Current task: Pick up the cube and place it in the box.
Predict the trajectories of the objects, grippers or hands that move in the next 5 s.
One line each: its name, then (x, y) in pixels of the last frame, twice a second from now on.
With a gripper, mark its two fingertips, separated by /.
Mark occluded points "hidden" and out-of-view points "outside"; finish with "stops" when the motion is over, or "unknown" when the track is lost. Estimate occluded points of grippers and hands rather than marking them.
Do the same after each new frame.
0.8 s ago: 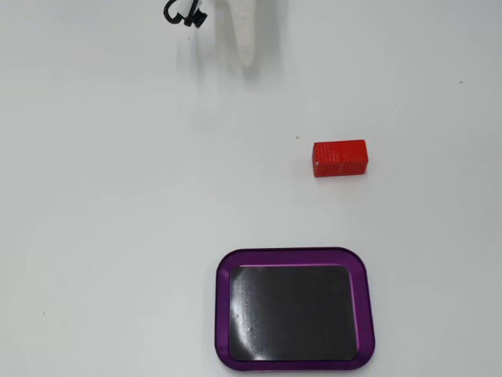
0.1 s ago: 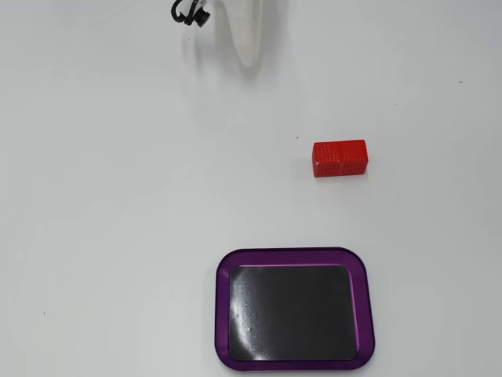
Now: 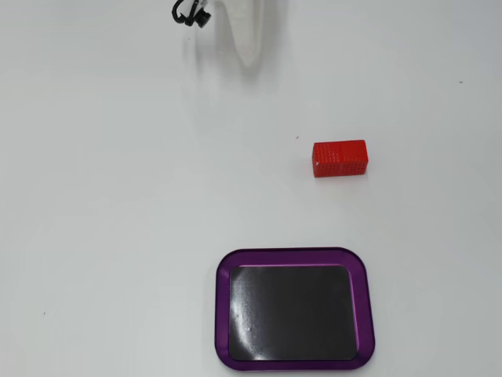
red studded block: (340, 159) (340, 159) (340, 159) (340, 159) (338, 135) (334, 95) (331, 55) (279, 139) (231, 250) (277, 247) (326, 246)
white robot gripper: (248, 65)/(253, 61) outside (358, 161)/(337, 95) (361, 180)/(341, 116) (360, 166)/(342, 116) (354, 121)/(339, 93) (349, 75)/(337, 70) (293, 160)/(286, 151) (242, 273)/(237, 250) (292, 268)/(282, 246) (337, 257)/(321, 240)

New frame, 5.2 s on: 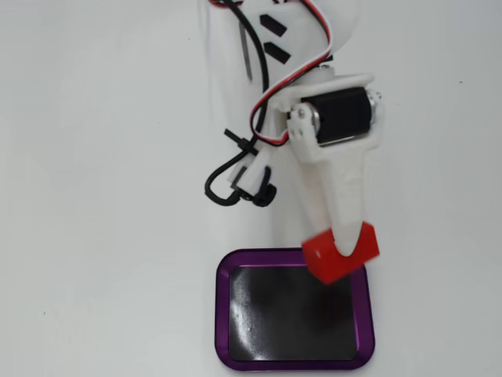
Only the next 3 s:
red studded block: (340, 252) (333, 278) (326, 304) (319, 330) stops
white robot gripper: (346, 255)/(329, 241) outside outside outside outside (260, 46)/(259, 41) (252, 71)/(252, 67)

